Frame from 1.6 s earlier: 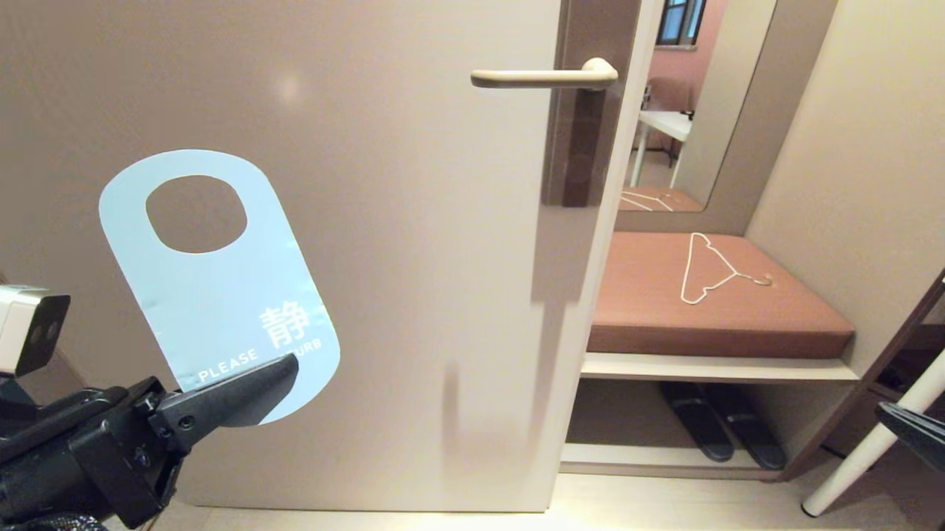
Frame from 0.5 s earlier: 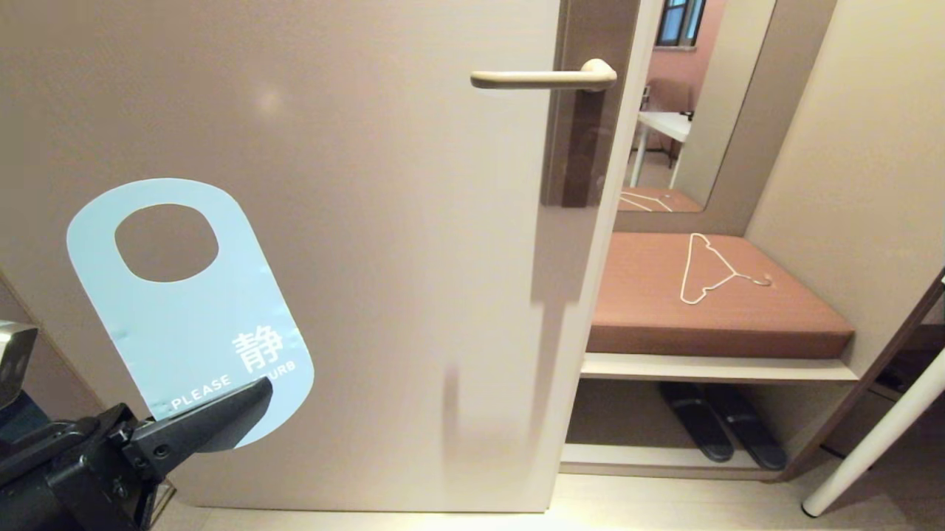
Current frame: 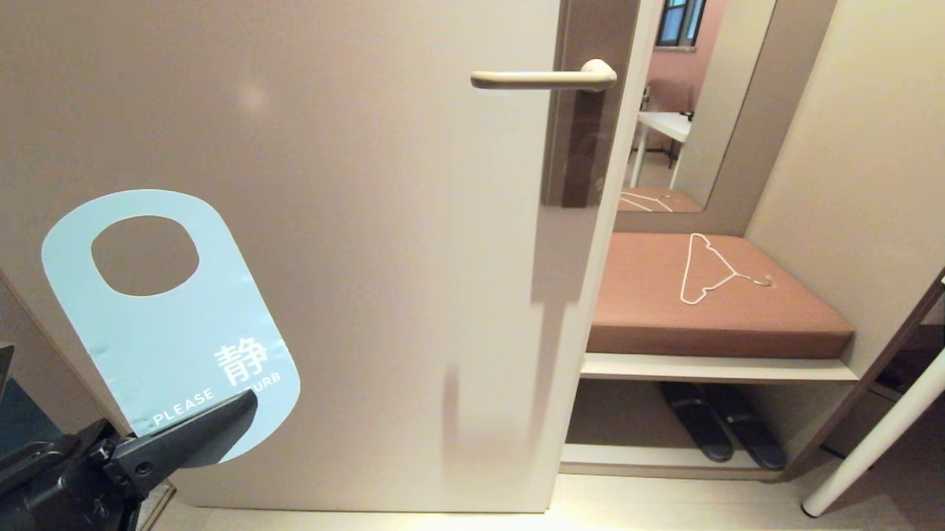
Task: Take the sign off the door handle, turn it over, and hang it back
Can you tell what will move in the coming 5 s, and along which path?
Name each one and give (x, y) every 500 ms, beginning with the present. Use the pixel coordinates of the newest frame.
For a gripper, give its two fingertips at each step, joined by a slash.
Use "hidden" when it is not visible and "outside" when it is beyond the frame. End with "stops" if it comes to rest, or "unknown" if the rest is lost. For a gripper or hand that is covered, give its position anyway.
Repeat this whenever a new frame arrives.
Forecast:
blue and white door sign: (170, 326) (183, 293) (197, 260) (260, 181) (336, 127) (393, 119) (431, 121) (458, 117) (478, 122) (497, 129) (514, 137)
robot's left gripper: (248, 394)/(249, 395) (237, 400)/(238, 401) (244, 361)/(245, 362) (304, 256)/(306, 257) (375, 180)/(377, 180) (415, 180)/(416, 180) (450, 181)/(452, 181) (474, 180)/(476, 180) (495, 182)/(497, 183) (512, 186)/(513, 187) (518, 191)/(530, 195)

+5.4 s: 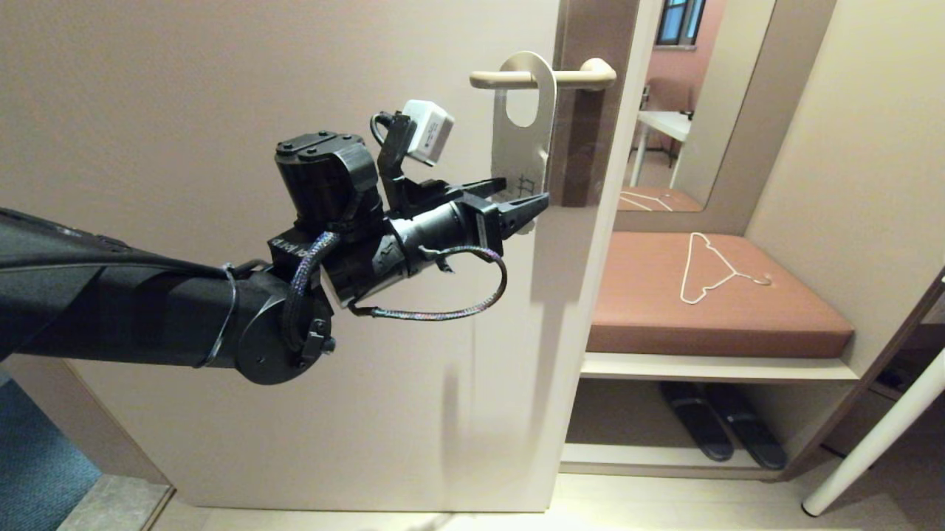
robot's left gripper: (505, 186)/(547, 200) (487, 175)/(546, 193) (455, 178)/(520, 197) (428, 191)/(483, 208) (432, 213)/(434, 213) (347, 243)/(348, 243) (231, 288)/(233, 288) (149, 313)/(151, 313) (57, 378)/(60, 378) (26, 522)/(28, 522) outside

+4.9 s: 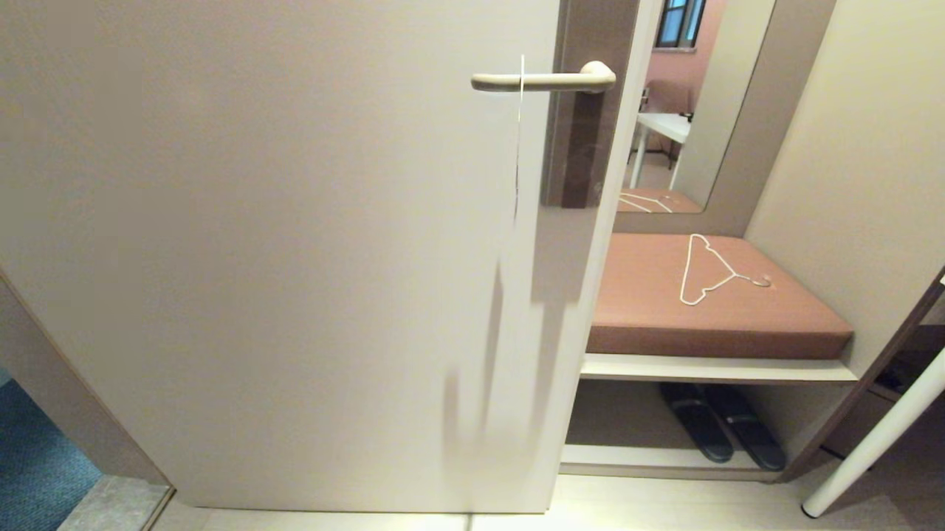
robot's right gripper: outside outside outside outside outside (823, 132)/(824, 131) (608, 111)/(609, 111) (494, 145)/(495, 144) (473, 194)/(474, 194) (476, 180)/(477, 179) (490, 169)/(491, 169)

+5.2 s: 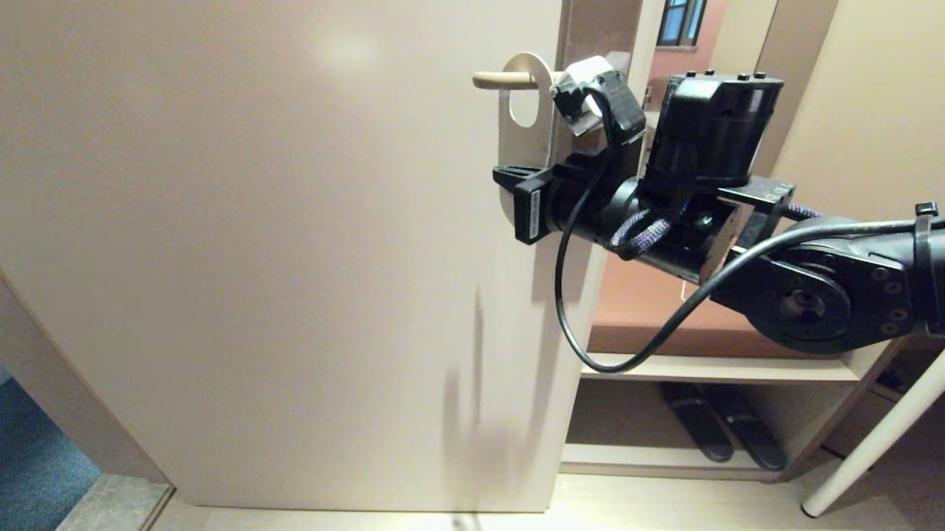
blue and white door sign: (526, 142) (534, 139) (541, 139) (573, 140) (585, 141) (590, 141) stops
robot's right gripper: (495, 167)/(496, 166) (515, 152)/(516, 152) (522, 151)/(523, 151) (548, 138)/(549, 137) (592, 141)/(594, 140) (612, 131)/(614, 131) (631, 152)/(632, 152) (702, 181)/(704, 181) (836, 257)/(838, 257) (929, 384)/(931, 383) outside

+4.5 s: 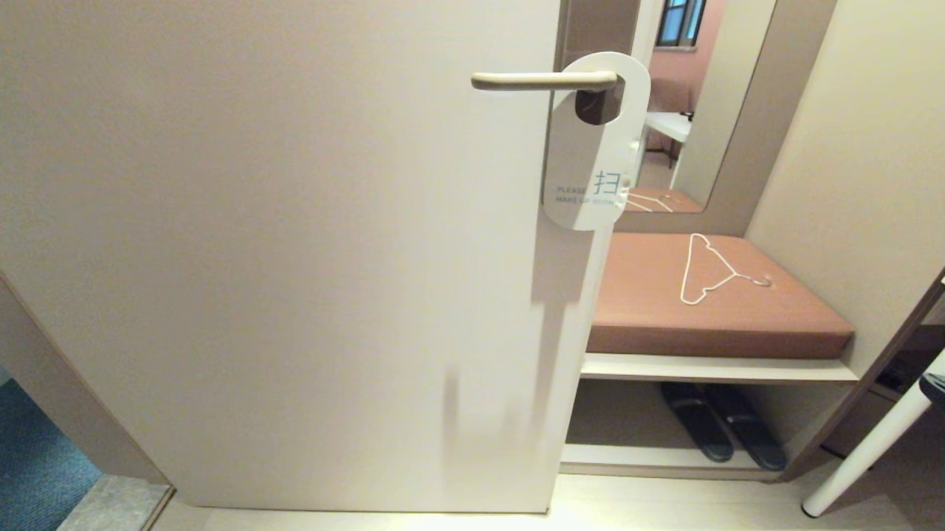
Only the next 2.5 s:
robot's right gripper: (924, 375)/(926, 375) outside outside outside stops

